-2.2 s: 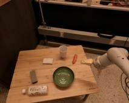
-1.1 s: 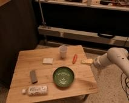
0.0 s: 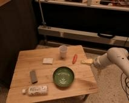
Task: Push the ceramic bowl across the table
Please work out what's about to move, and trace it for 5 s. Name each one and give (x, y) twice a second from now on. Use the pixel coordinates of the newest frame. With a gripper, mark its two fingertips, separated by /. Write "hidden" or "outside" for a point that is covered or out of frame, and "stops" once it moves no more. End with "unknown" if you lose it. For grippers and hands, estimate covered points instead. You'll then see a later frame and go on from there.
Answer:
robot's right gripper: (95, 73)/(81, 64) (95, 73)/(81, 64) (95, 73)/(81, 64) (95, 73)/(81, 64) (95, 73)/(81, 64) (95, 73)/(81, 64) (95, 73)/(81, 64) (90, 74)/(81, 70) (87, 74)/(83, 73) (83, 77)/(82, 77) (80, 79)/(80, 79)

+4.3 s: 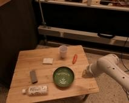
robot's right gripper: (83, 77)/(82, 76) (81, 77)/(80, 77) (80, 80)/(79, 80) (77, 82)/(76, 82) (78, 83)/(77, 83) (77, 84)/(76, 83) (77, 84)/(76, 83) (77, 84)/(75, 83) (81, 84)/(69, 81) (81, 83)/(69, 80) (79, 81)/(76, 80)

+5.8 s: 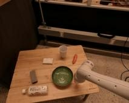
green ceramic bowl: (62, 76) (62, 76) (62, 76) (58, 76) (55, 75) (51, 75) (49, 74) (47, 74) (45, 73) (41, 73) (39, 73)
gray rectangular block: (34, 77) (34, 77) (34, 77) (34, 77) (34, 77) (34, 77) (34, 77) (34, 77) (33, 77) (30, 77) (28, 77)
robot's right gripper: (76, 82)/(75, 81) (76, 80)/(75, 80) (75, 80)/(74, 80) (70, 79)/(69, 79) (67, 78)/(66, 78) (62, 77)/(62, 77) (62, 77)/(61, 77) (59, 76)/(58, 76) (56, 75)/(55, 75) (53, 75)/(53, 75) (52, 75)/(52, 75)

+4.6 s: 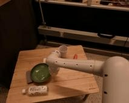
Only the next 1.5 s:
green ceramic bowl: (41, 73) (39, 73) (37, 73) (35, 74)
gray rectangular block: (29, 77) (27, 77) (26, 78) (24, 78)
robot's right gripper: (53, 75)/(53, 75) (52, 75)/(51, 75) (51, 75)/(51, 76) (48, 76)/(47, 76)

